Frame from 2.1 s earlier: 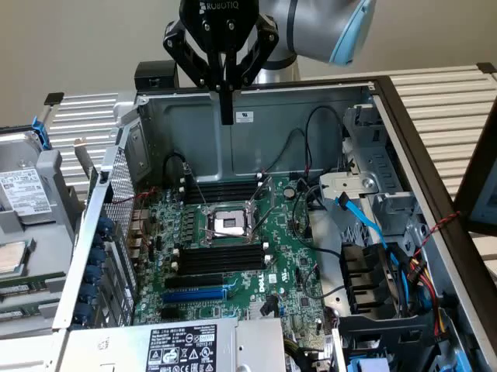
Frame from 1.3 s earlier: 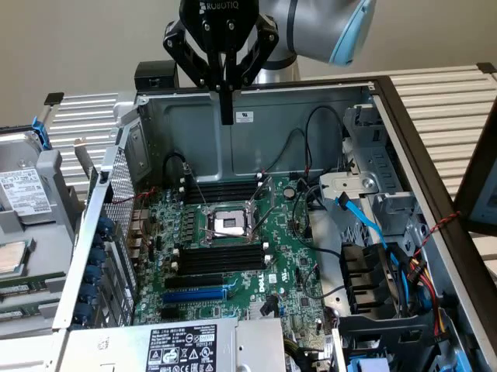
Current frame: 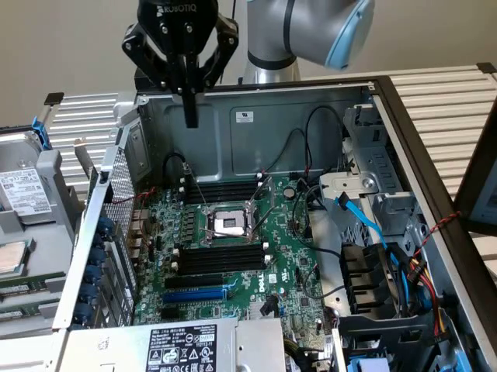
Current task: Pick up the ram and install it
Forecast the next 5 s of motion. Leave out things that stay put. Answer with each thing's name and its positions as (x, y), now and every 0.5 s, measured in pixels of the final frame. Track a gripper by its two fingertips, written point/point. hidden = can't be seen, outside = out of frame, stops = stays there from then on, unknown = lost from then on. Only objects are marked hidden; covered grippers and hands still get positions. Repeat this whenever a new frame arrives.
black two-finger gripper: (189, 127)/(195, 127) (171, 129)/(177, 129) (152, 130)/(159, 130) (134, 132)/(140, 132) (115, 133)/(121, 133) (96, 135)/(102, 134) (77, 137)/(84, 136) (59, 139)/(65, 139) (41, 143)/(47, 142) (24, 147)/(30, 146) (13, 150)/(20, 149)

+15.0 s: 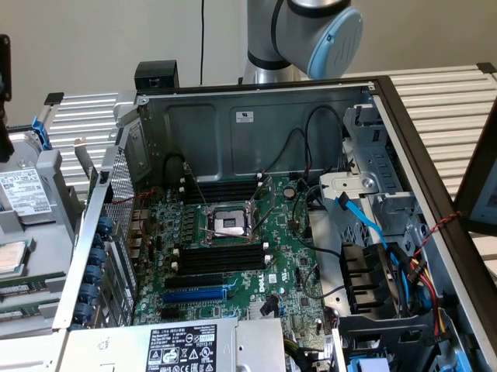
black two-finger gripper: (4, 162)/(9, 153) (3, 171)/(9, 159) (2, 180)/(8, 166) (2, 189)/(8, 172) outside outside outside outside (0, 239)/(5, 222) (1, 245)/(8, 227) (3, 251)/(10, 233)

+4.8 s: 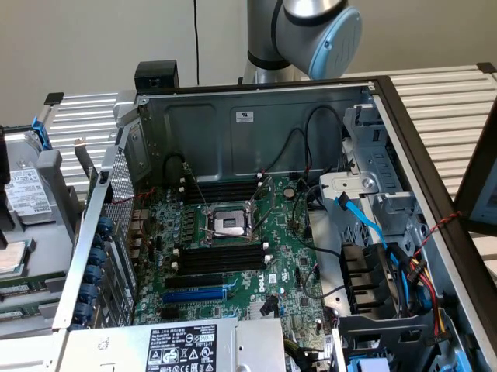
black two-finger gripper: (2, 249)/(9, 230) (4, 255)/(12, 236) (6, 262)/(14, 243) (8, 270)/(16, 251) (10, 278)/(18, 260) (12, 286)/(20, 268) (15, 293)/(23, 276) (18, 297)/(26, 281) (22, 302)/(29, 286) (23, 305)/(30, 289) (24, 308)/(31, 292)

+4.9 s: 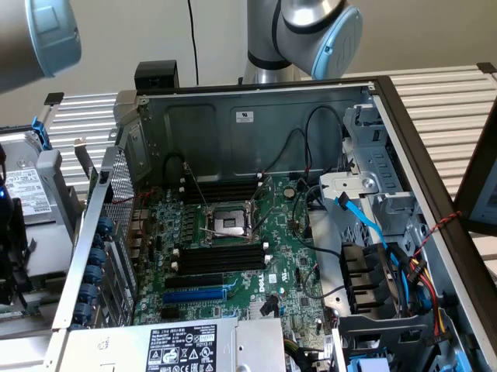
black two-finger gripper: (24, 308)/(31, 291) (26, 311)/(32, 294) (27, 313)/(33, 297) (29, 314)/(34, 298) (31, 314)/(35, 301) (34, 313)/(37, 305) stops

